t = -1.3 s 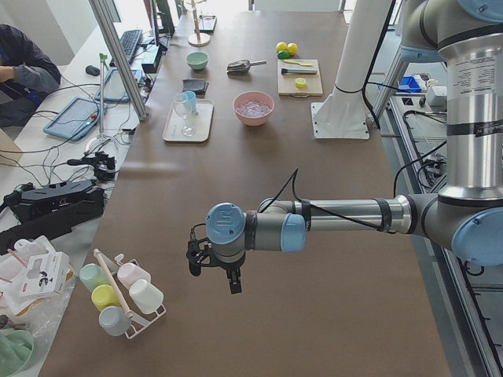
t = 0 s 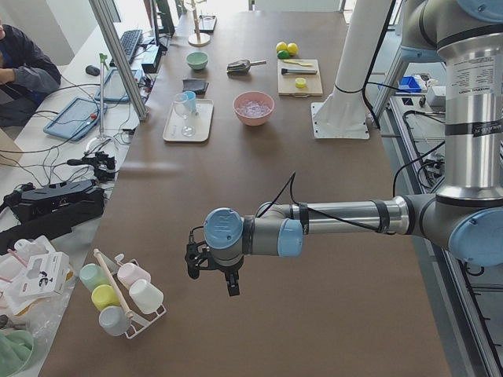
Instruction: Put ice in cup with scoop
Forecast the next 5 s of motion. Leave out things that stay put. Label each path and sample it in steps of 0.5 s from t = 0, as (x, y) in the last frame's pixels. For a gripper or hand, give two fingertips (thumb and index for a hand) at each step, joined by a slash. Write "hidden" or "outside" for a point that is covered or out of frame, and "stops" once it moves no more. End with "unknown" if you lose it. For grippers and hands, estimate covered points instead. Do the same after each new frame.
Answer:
metal scoop: (243, 66) (243, 66) (243, 66) (243, 66) (243, 66) (243, 66) (243, 66) (243, 66) (243, 61) (242, 57) (241, 54)
hand on the right: (1, 70)/(0, 78) (3, 85)/(2, 93) (5, 100)/(3, 108) (6, 115)/(5, 122) (8, 115)/(6, 122) (8, 115)/(6, 122) (8, 115)/(6, 122) (8, 115)/(6, 122) (3, 70)/(2, 76) (2, 48)/(0, 53) (2, 40)/(0, 45)
robot's left gripper: (234, 287)/(230, 258) (230, 275)/(230, 247) (221, 238)/(229, 216) (226, 193)/(238, 176) (235, 176)/(249, 162) (245, 166)/(261, 154) (250, 154)/(267, 144) (253, 143)/(270, 136) (253, 136)/(271, 131) (247, 130)/(265, 131) (245, 131)/(262, 133)
robot's right gripper: (254, 8)/(253, 3) (250, 14)/(250, 8) (242, 31)/(242, 25) (247, 52)/(247, 46) (253, 63)/(254, 56) (259, 71)/(259, 63) (261, 72)/(261, 65) (262, 71)/(262, 70) (262, 67)/(262, 65) (261, 57)/(260, 55) (259, 52)/(257, 50)

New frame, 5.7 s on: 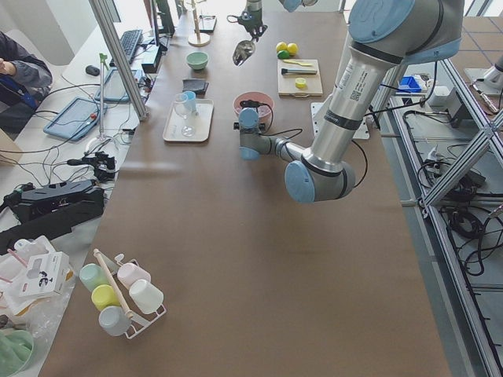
metal scoop: (244, 51) (251, 48) (251, 56) (250, 65) (250, 72) (251, 78) (252, 84) (253, 90) (252, 93) stops
robot's right gripper: (258, 44)/(255, 43) (256, 36)/(252, 36) (251, 41)/(248, 42) (251, 48)/(248, 48) (251, 52)/(247, 53) (252, 59)/(248, 59) (253, 64)/(249, 65) (256, 68)/(252, 69) (255, 73)/(251, 73) (255, 78)/(251, 78) (256, 78)/(252, 78)

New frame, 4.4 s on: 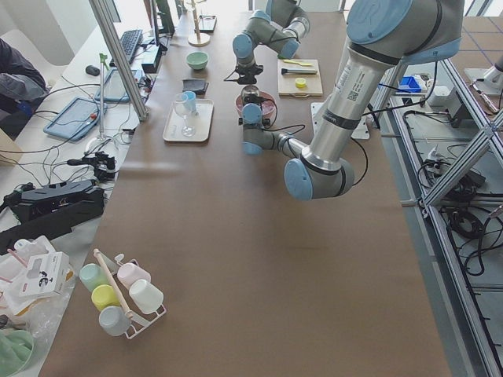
metal scoop: (250, 94) (249, 95) (249, 95) (248, 95) (248, 95) (247, 88) (245, 80) (242, 75) (238, 72) (235, 69) (223, 69)
pink bowl: (255, 108) (253, 107) (250, 107) (247, 106) stops
clear ice cubes: hidden hidden hidden (247, 104) (246, 102) (243, 94) (240, 85) (237, 80) (232, 76) (228, 73) (217, 73)
robot's left gripper: (245, 123)/(262, 124) (245, 124)/(262, 124) (245, 124)/(262, 124) (245, 124)/(262, 125) (243, 126)/(261, 127) (242, 127)/(259, 128) (241, 128)/(259, 128) (239, 129)/(257, 129) (237, 131)/(256, 130) (232, 135)/(252, 133) (217, 147)/(237, 141)
robot's right gripper: (254, 78)/(250, 78) (256, 78)/(252, 78) (255, 80)/(251, 80) (255, 82)/(251, 81) (256, 84)/(252, 83) (259, 81)/(256, 81) (261, 77)/(258, 76) (254, 70)/(250, 69) (253, 69)/(250, 68) (254, 67)/(251, 66) (245, 61)/(243, 59)

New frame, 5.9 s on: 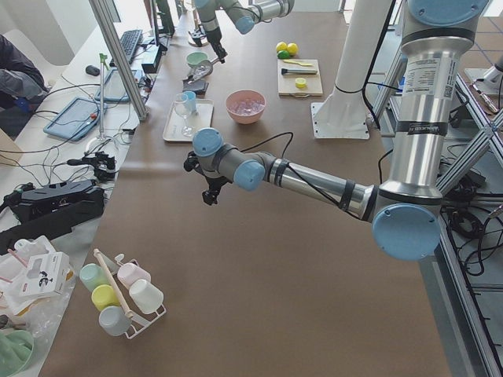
metal scoop: (201, 71) (202, 72) (202, 74) (203, 76) (203, 76) (206, 69) (213, 54) (220, 39) (229, 34) (236, 39) (241, 48)
clear ice cubes: (195, 75) (195, 78) (196, 81) (194, 86) (191, 94) (189, 98) hidden hidden hidden hidden hidden
robot's left gripper: (216, 215)/(229, 195) (228, 254)/(236, 228) (232, 267)/(236, 240) (236, 279)/(238, 250) (238, 284)/(239, 255) (239, 287)/(240, 258) (241, 291)/(241, 262) stops
robot's right gripper: (223, 65)/(222, 64) (222, 67)/(221, 65) (225, 66)/(223, 64) (225, 66)/(223, 64) (224, 65)/(223, 64) (224, 63)/(222, 61) (228, 46)/(226, 44) (239, 34)/(238, 32) (248, 38)/(248, 37) (256, 45)/(256, 44) (262, 55)/(262, 53)

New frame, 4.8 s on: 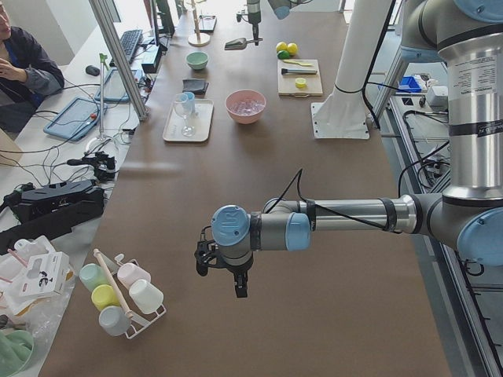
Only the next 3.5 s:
metal scoop: (239, 44) (243, 54) stops
robot's right gripper: (261, 52)/(261, 51) (262, 58)/(262, 56) (263, 58)/(263, 57) (262, 59)/(262, 54) (253, 51)/(253, 44) (248, 26)/(246, 18) (250, 10)/(249, 3) (254, 10)/(255, 5)

